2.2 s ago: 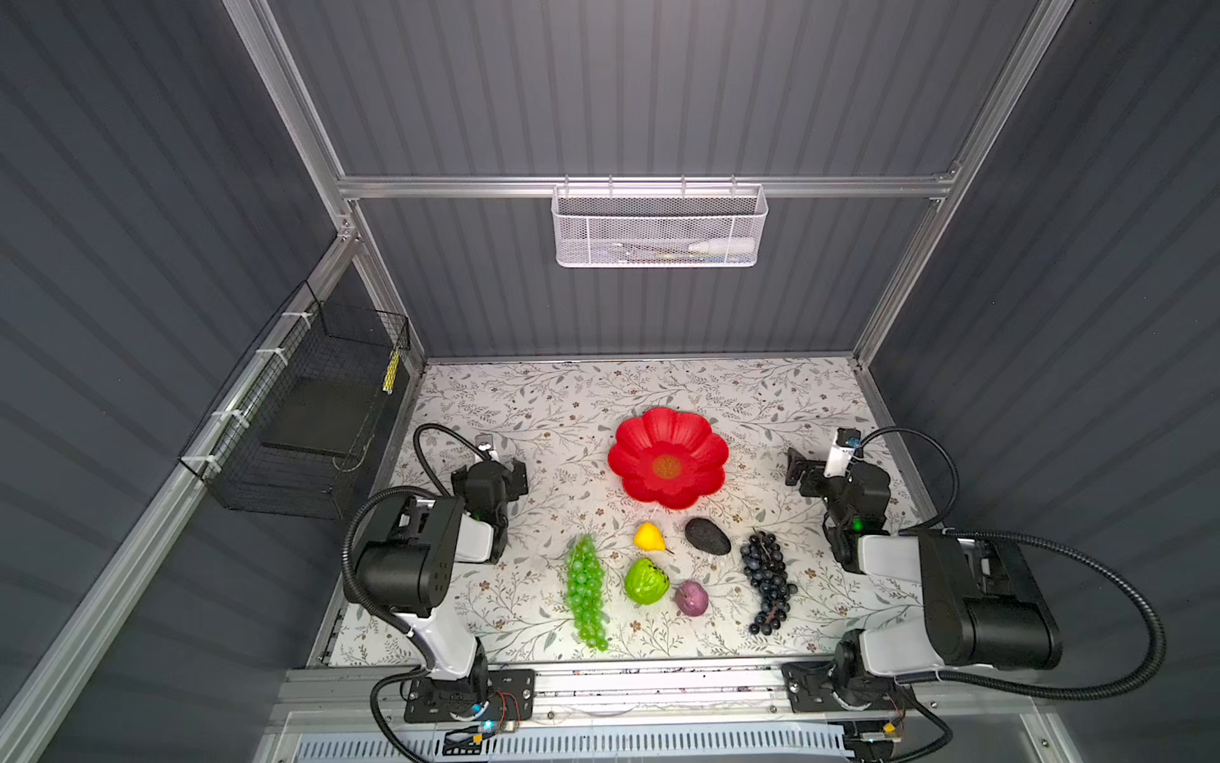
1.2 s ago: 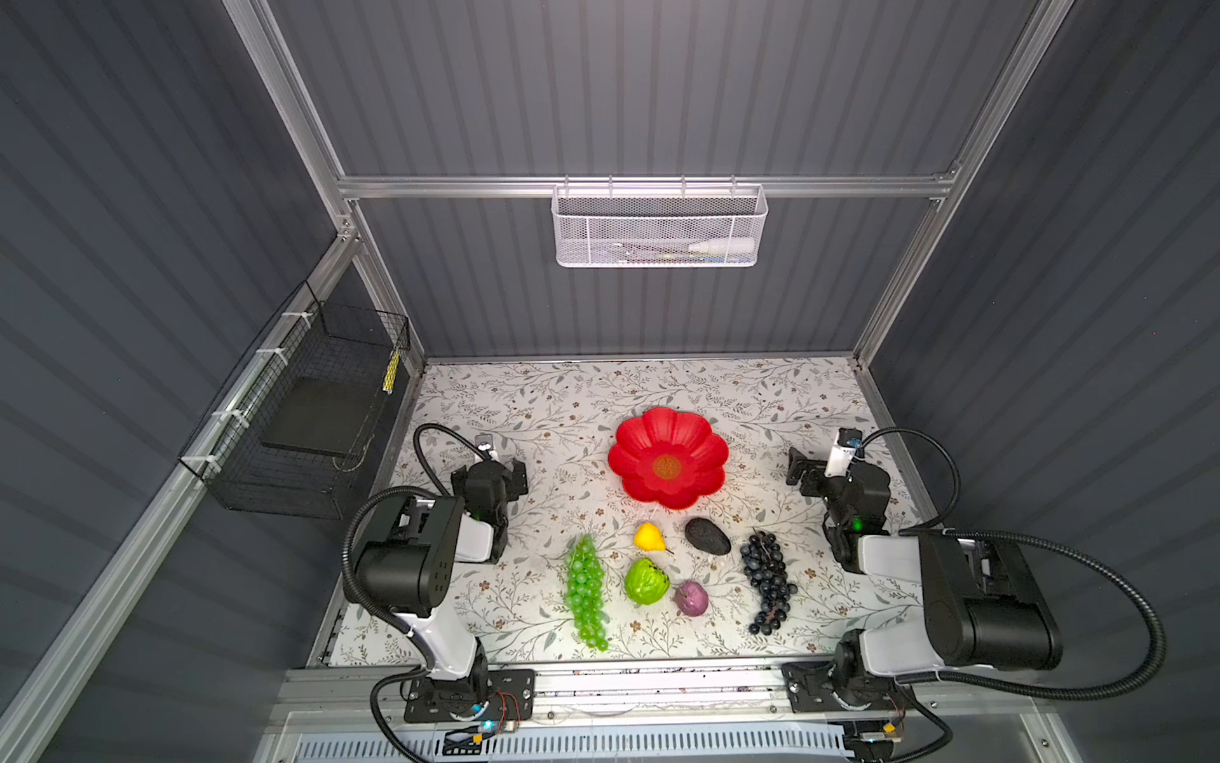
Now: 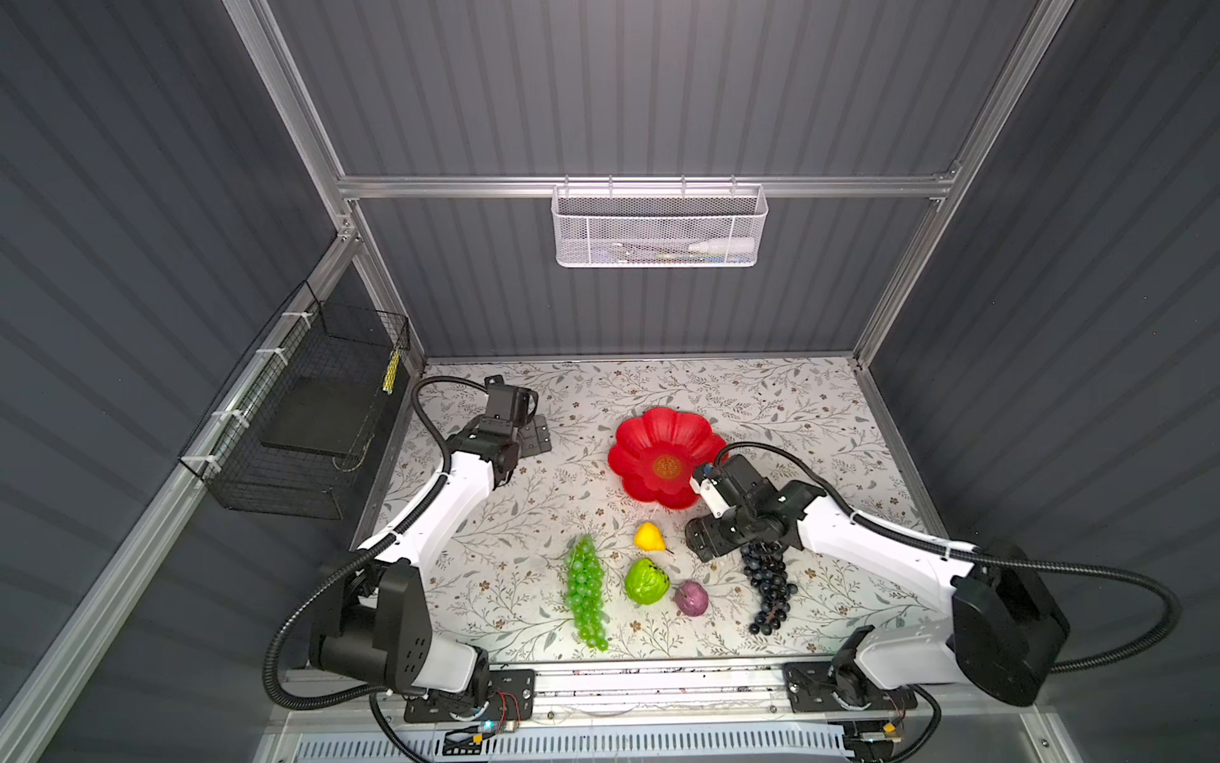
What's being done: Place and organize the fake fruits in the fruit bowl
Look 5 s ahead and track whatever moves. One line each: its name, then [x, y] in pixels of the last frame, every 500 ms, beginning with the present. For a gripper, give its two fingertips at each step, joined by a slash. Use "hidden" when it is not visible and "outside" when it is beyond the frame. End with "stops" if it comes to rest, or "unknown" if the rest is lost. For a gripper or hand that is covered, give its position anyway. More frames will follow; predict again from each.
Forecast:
dark avocado: [707, 536] [706, 535] [708, 533] [706, 501] [693, 433] [675, 439] stops
robot's left gripper: [489, 442]/[537, 431] [492, 442]/[539, 431] [492, 443]/[539, 430] [494, 447]/[541, 434] [507, 453]/[553, 436] [507, 460]/[552, 444] [505, 463]/[551, 446] [511, 468]/[557, 452] [577, 495]/[624, 496] [621, 530]/[664, 542] [630, 537]/[664, 546]
robot's right gripper: [689, 544]/[725, 526] [685, 544]/[718, 528] [687, 540]/[710, 530] [697, 518]/[720, 511] [675, 439]/[697, 434] [660, 441]/[680, 436] [659, 447]/[680, 441] [654, 442]/[680, 434] [669, 417]/[701, 407] [704, 462]/[738, 456] [697, 462]/[728, 458]

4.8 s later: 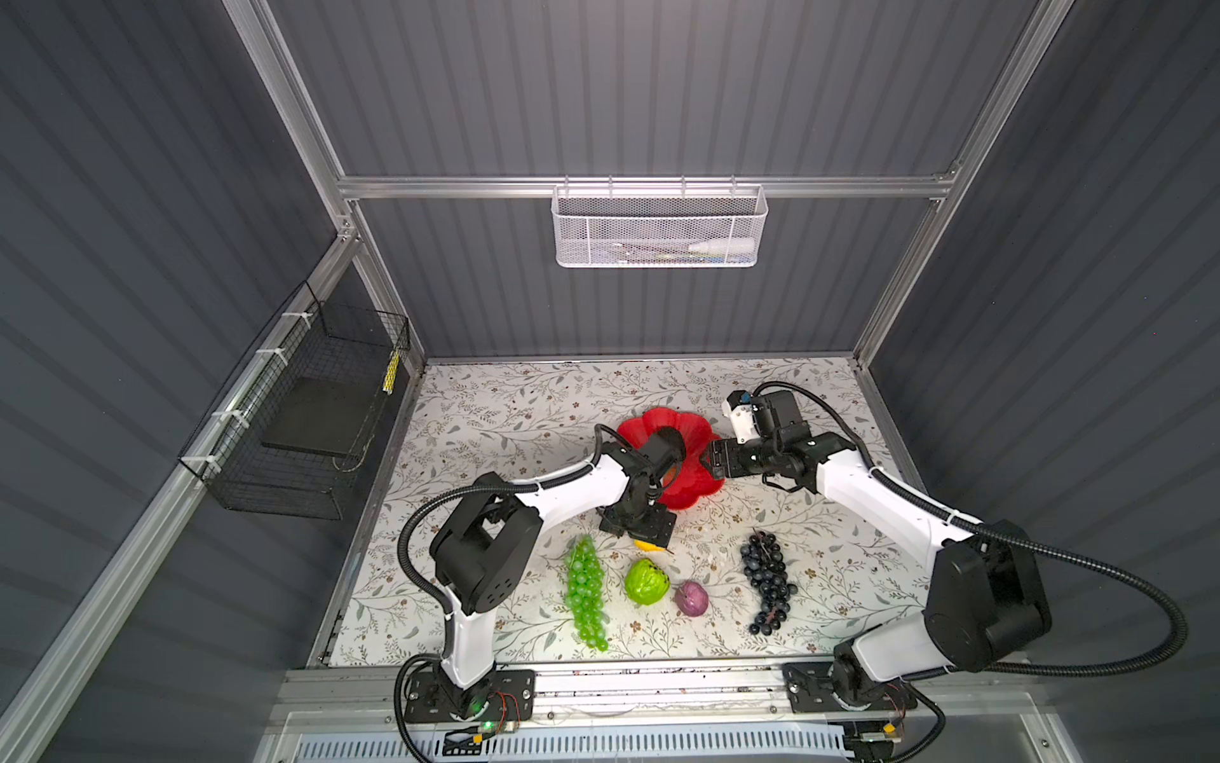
yellow pear: [650, 538] [648, 538] [643, 523] [640, 484] [643, 456] [646, 443] stops
robot's left gripper: [625, 534]/[665, 546] [637, 538]/[662, 545] [633, 535]/[656, 540] [630, 465]/[653, 466] [634, 453]/[655, 453] [638, 445]/[658, 445] [634, 440]/[666, 440] [625, 424]/[660, 423] [589, 461]/[626, 455] [574, 469]/[614, 462] [572, 470]/[612, 463]
robot's right gripper: [700, 460]/[733, 456] [696, 463]/[727, 459] [695, 461]/[726, 458] [693, 452]/[723, 449] [691, 451]/[721, 447] [692, 454]/[722, 450] [691, 455]/[721, 452] [692, 457]/[722, 453] [675, 546]/[709, 532] [673, 608]/[706, 588] [674, 609]/[701, 592]

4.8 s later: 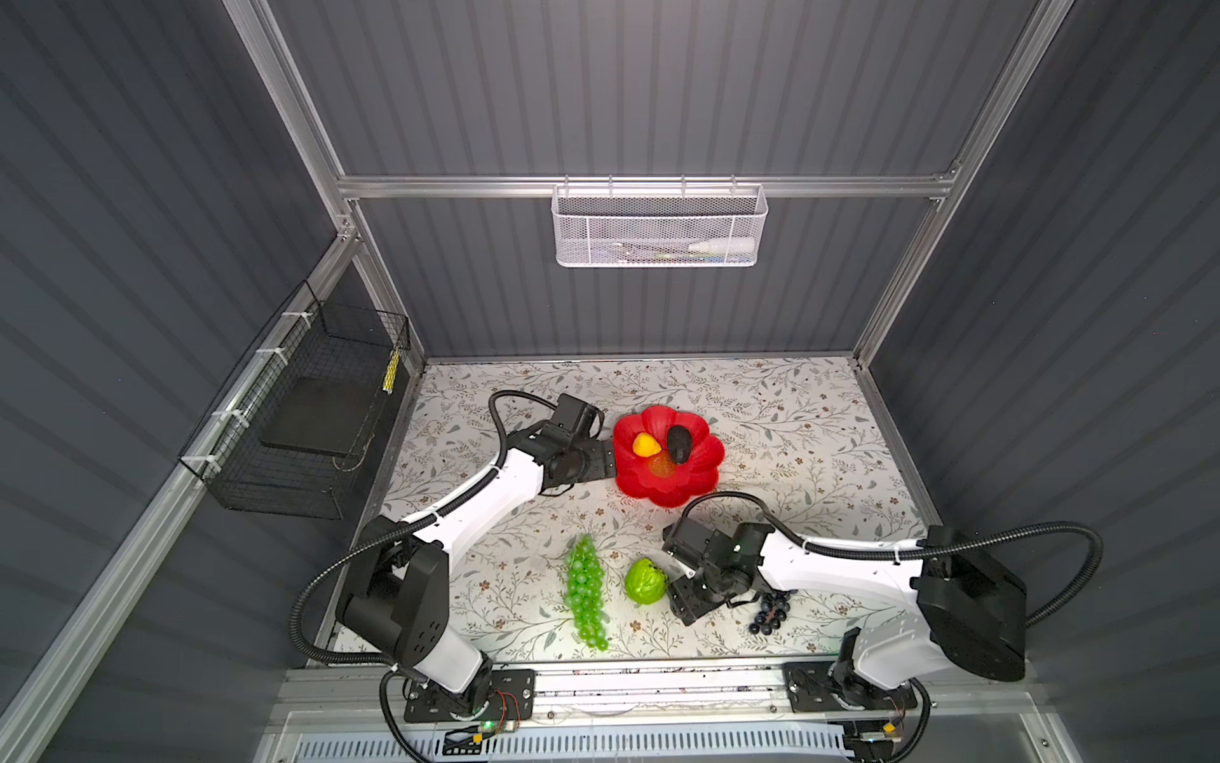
robot's left gripper: [572, 470]/[612, 463] [570, 470]/[611, 463] [562, 467]/[602, 458] [550, 479]/[591, 468] [548, 478]/[590, 467] [546, 474]/[588, 463] [548, 467]/[595, 458] [575, 486]/[620, 483] [630, 555]/[675, 571] [625, 578]/[670, 595] [627, 580]/[663, 593]
robot's right gripper: [674, 611]/[705, 593] [678, 605]/[699, 592] [690, 527]/[713, 522] [660, 467]/[680, 464] [651, 465]/[672, 461] [651, 469]/[672, 465] [648, 469]/[675, 464] [651, 454]/[686, 446] [676, 457]/[712, 449] [682, 470]/[718, 464] [681, 470]/[717, 464]

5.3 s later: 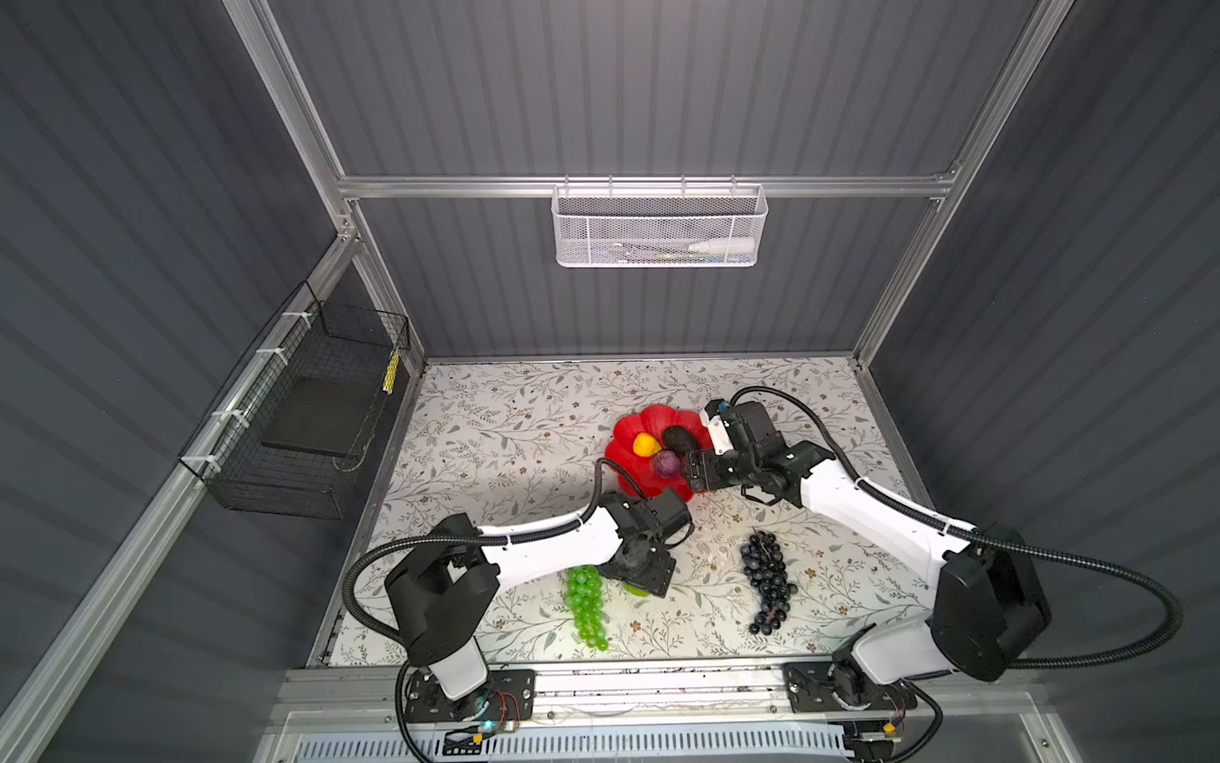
round green fruit: [642, 574] [648, 499] [645, 461] stops
robot's left gripper: [625, 574]/[661, 588] [630, 484]/[667, 488] [621, 468]/[654, 469] [631, 461]/[662, 461] [635, 464]/[666, 463] [632, 466]/[669, 465] [632, 449]/[673, 447] [611, 460]/[653, 459] [600, 466]/[643, 465] [603, 460]/[644, 456] [601, 460]/[643, 455]
robot's right gripper: [681, 470]/[717, 464] [682, 465]/[718, 459] [688, 476]/[724, 469] [689, 482]/[725, 475] [688, 483]/[724, 477] [688, 483]/[724, 477] [691, 479]/[727, 473] [719, 504]/[753, 501] [748, 532]/[774, 534] [756, 549]/[774, 550] [765, 547]/[767, 548]

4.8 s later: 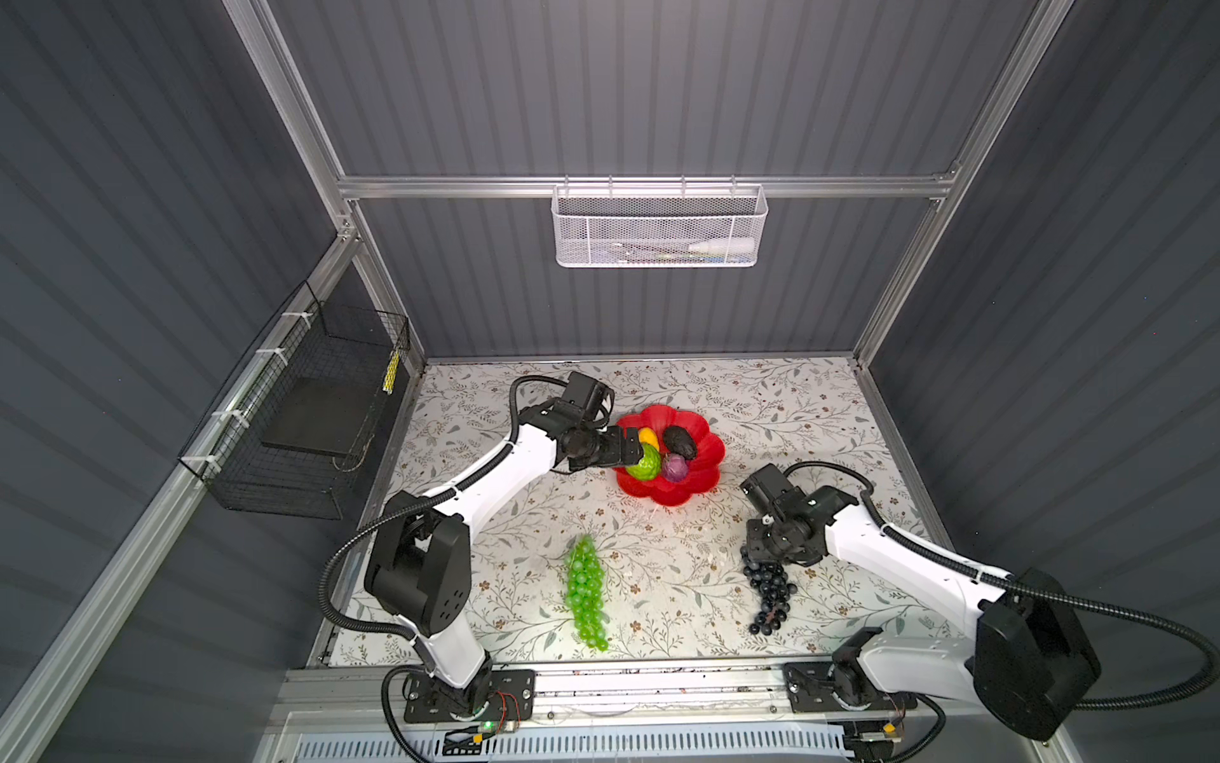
black grape bunch: [768, 580] [768, 580] [763, 560] [736, 485] [709, 477] [680, 464] [664, 460] [671, 470] [680, 472] stops
robot's left gripper: [601, 459]/[643, 455] [601, 460]/[643, 454] [599, 462]/[640, 457] [593, 461]/[635, 456] [581, 463]/[625, 457] stops
robot's right gripper: [763, 549]/[768, 550] [767, 542]/[768, 542] [765, 521]/[766, 521] [750, 459]/[752, 459] [711, 437]/[713, 437] [675, 430]/[677, 430] [667, 429]/[668, 429] [677, 446]/[678, 446] [697, 445]/[698, 445] stops

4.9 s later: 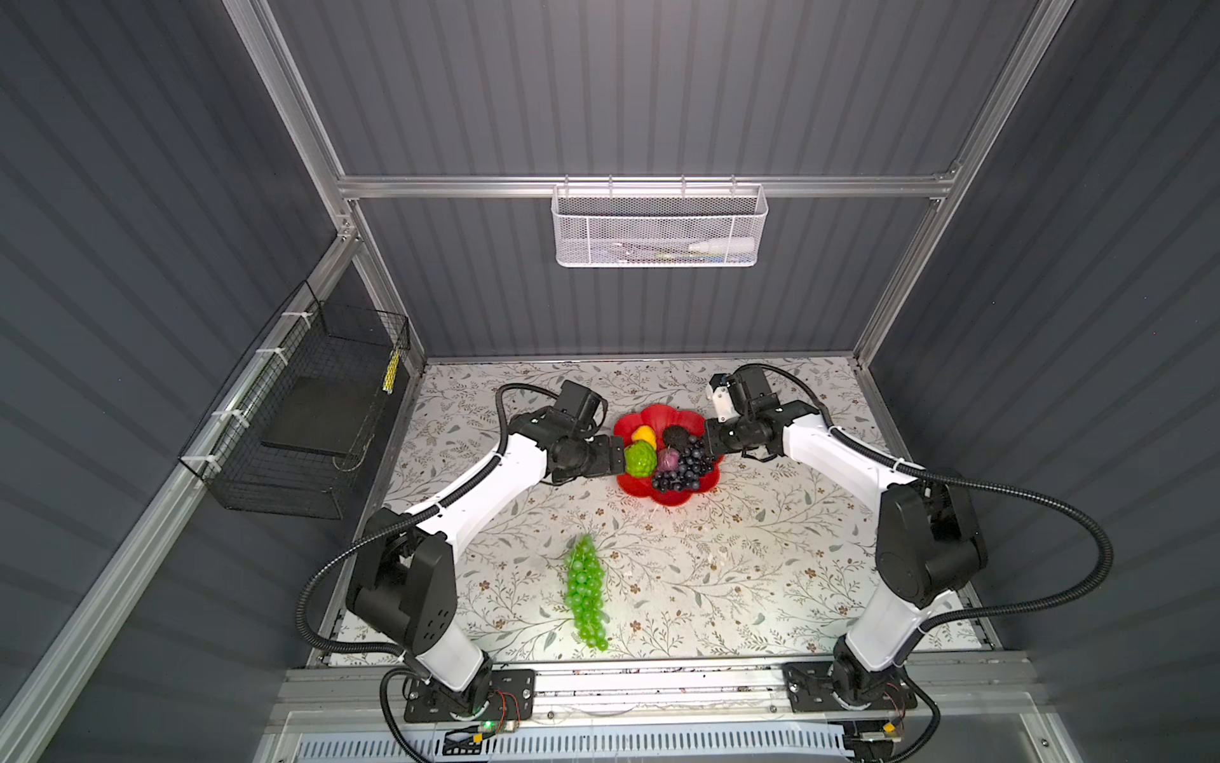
green grape bunch: [587, 591] [587, 591] [587, 591] [587, 591] [587, 591] [587, 591] [587, 591] [587, 580] [600, 517] [642, 462] [658, 446]
robot's left gripper: [579, 469]/[623, 463] [576, 482]/[618, 474] [561, 511]/[604, 501] [554, 548]/[589, 539] [571, 551]/[589, 547] [577, 554]/[587, 552] [576, 556]/[579, 555] [576, 543]/[577, 542] [599, 500]/[600, 500] [650, 423]/[651, 423] [666, 425]/[667, 425]
robot's right gripper: [705, 441]/[706, 440] [702, 442]/[703, 442] [688, 432]/[711, 428] [682, 425]/[710, 419] [675, 433]/[702, 426] [675, 436]/[701, 429] [673, 436]/[699, 430] [672, 437]/[698, 431] [677, 434]/[704, 427] [693, 431]/[721, 425] [703, 432]/[731, 427]

